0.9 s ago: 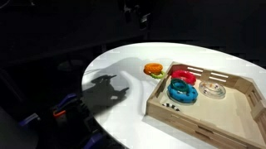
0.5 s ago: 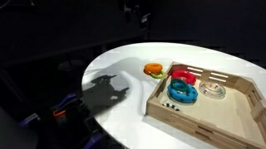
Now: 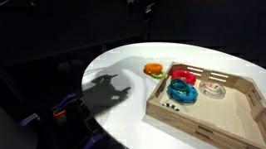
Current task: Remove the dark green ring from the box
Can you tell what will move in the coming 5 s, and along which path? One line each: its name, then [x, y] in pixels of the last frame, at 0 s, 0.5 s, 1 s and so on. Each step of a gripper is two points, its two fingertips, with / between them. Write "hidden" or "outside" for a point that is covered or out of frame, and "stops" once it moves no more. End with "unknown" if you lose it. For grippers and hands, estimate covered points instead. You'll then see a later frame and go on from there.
gripper: [147, 20]/[134, 16] [157, 8]/[143, 5] [183, 11]/[167, 9] [194, 33]/[178, 27] [195, 36]/[179, 30] [197, 44]/[180, 37] [194, 67]/[180, 56] [185, 79]/[173, 68] [186, 81]/[176, 71] [186, 83]/[178, 75] [185, 85]/[178, 77]

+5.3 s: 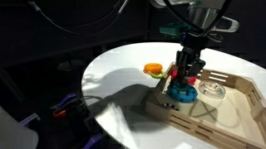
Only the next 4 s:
dark green ring: [180, 85] [186, 85] [187, 72] [178, 59] [167, 54] [155, 63] [149, 70] [147, 71] [146, 72]
gripper: [183, 85]/[178, 80] [183, 82]/[181, 80] [185, 70]/[183, 69] [177, 54]/[176, 53] [165, 51]/[164, 49] [155, 57]/[154, 56] [156, 62]/[152, 57] [165, 62]/[157, 54] [177, 47]/[165, 40]

